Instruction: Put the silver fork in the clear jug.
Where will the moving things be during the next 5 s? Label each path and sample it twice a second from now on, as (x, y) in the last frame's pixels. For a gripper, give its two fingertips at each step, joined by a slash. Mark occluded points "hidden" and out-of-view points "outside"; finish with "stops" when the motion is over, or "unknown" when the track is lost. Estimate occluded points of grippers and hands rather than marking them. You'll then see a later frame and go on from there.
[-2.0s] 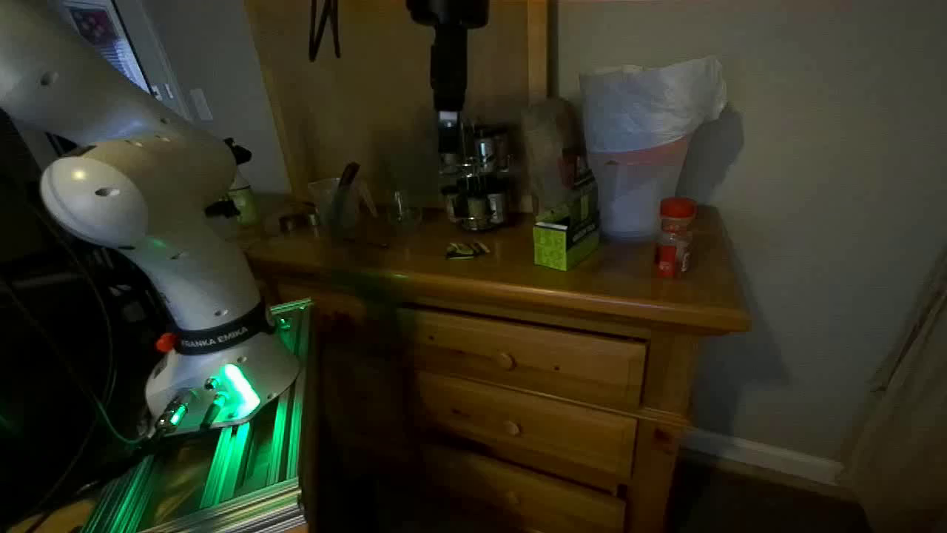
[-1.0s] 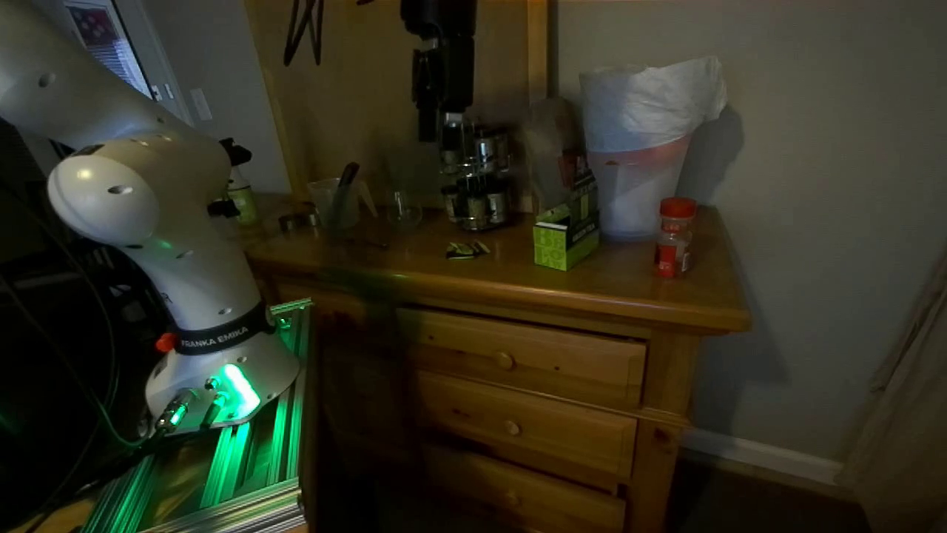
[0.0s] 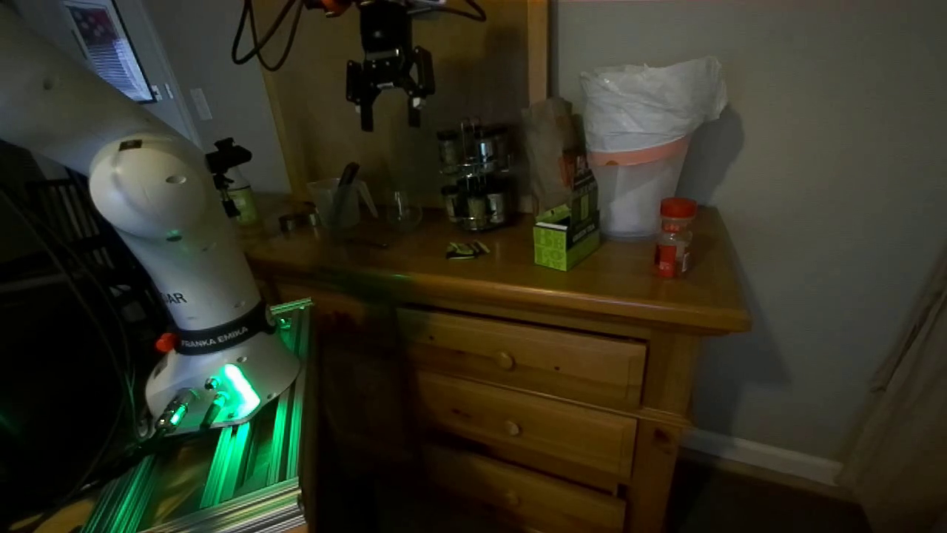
gripper: (415, 125)/(372, 131) (418, 130)/(371, 135) (410, 151)/(364, 158) (390, 167)/(350, 171) (385, 180)/(347, 184) (366, 212)/(338, 219) (363, 222)/(338, 228) (366, 227)/(344, 234) (364, 229)/(346, 236) (360, 241)/(356, 243) (353, 237)/(351, 238)

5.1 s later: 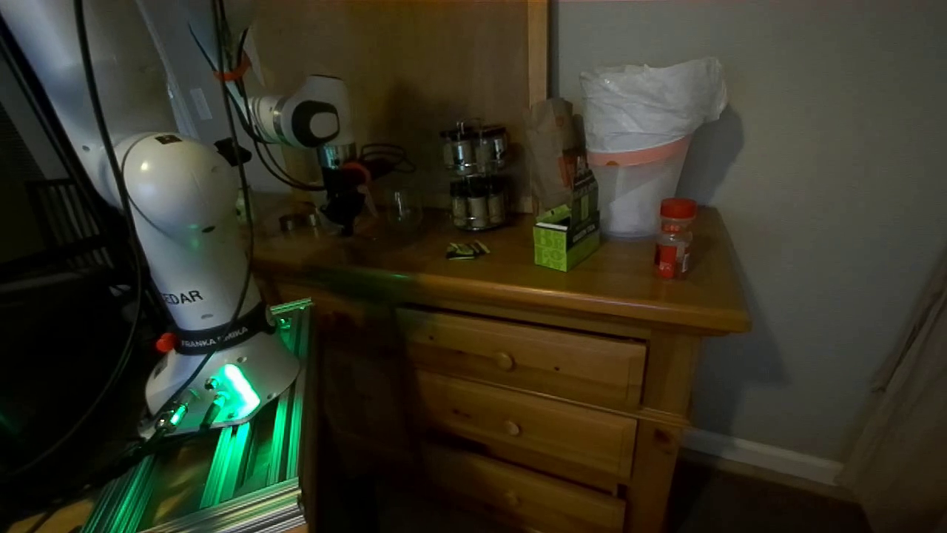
silver fork: (352, 234) (342, 209) (330, 176) (324, 160) (319, 147) (319, 122) (302, 132) (308, 140) (327, 160) (335, 186) (337, 200)
gripper: (350, 235)/(348, 236) (338, 211)/(336, 212) (328, 177)/(327, 178) (315, 152)/(314, 154) (315, 152)/(314, 153) (315, 116)/(313, 118) (287, 121)/(286, 123) (293, 133)/(292, 134) (308, 121)/(305, 122) (297, 160)/(295, 160) (303, 158)/(301, 159)

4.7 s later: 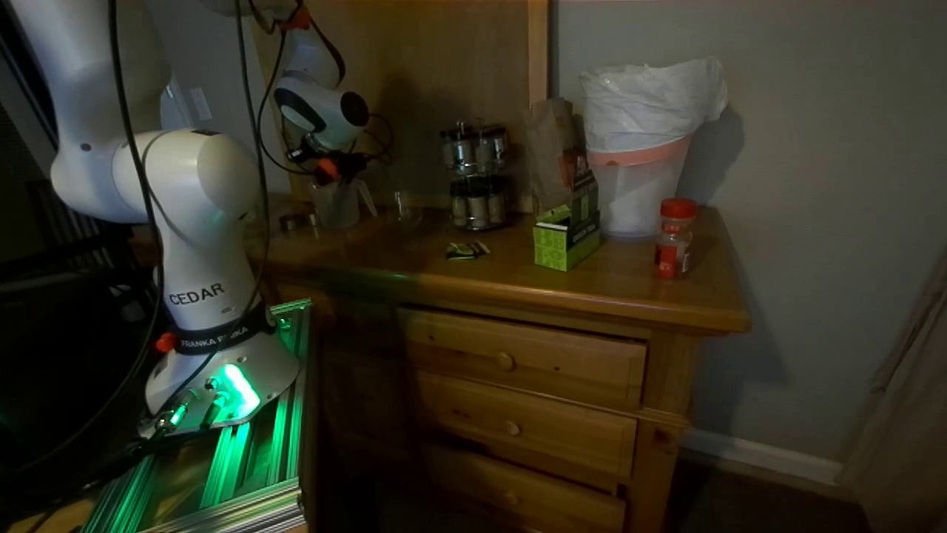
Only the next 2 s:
gripper: (299, 162)/(297, 162) (303, 158)/(300, 158) (309, 154)/(291, 158) (311, 142)/(282, 151) (283, 122)/(256, 136)

